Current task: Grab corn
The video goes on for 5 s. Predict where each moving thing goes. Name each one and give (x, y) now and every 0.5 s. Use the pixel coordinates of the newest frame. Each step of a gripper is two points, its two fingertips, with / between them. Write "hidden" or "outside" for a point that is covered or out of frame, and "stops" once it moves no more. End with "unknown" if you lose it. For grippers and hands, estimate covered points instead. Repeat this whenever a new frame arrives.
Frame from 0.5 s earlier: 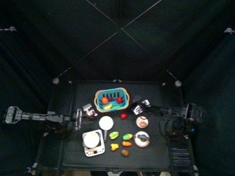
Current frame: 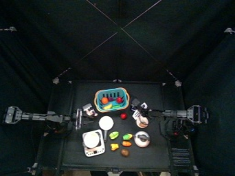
robot's left gripper: (93, 116)/(93, 123) (93, 114)/(93, 121) (97, 107)/(99, 113) (101, 98)/(104, 105) (108, 98)/(110, 104) (108, 104)/(109, 111) (108, 119)/(109, 126) (109, 129)/(109, 136) (112, 127)/(111, 134) (112, 125)/(112, 132) (112, 124)/(112, 130)
robot's right gripper: (128, 115)/(133, 109) (126, 118)/(130, 112) (126, 119)/(130, 113) (126, 119)/(130, 113) (127, 118)/(131, 112) (128, 118)/(132, 112) (128, 118)/(133, 112) (128, 121)/(132, 115) (129, 136)/(130, 128) (126, 141)/(127, 133) (125, 142)/(127, 134)

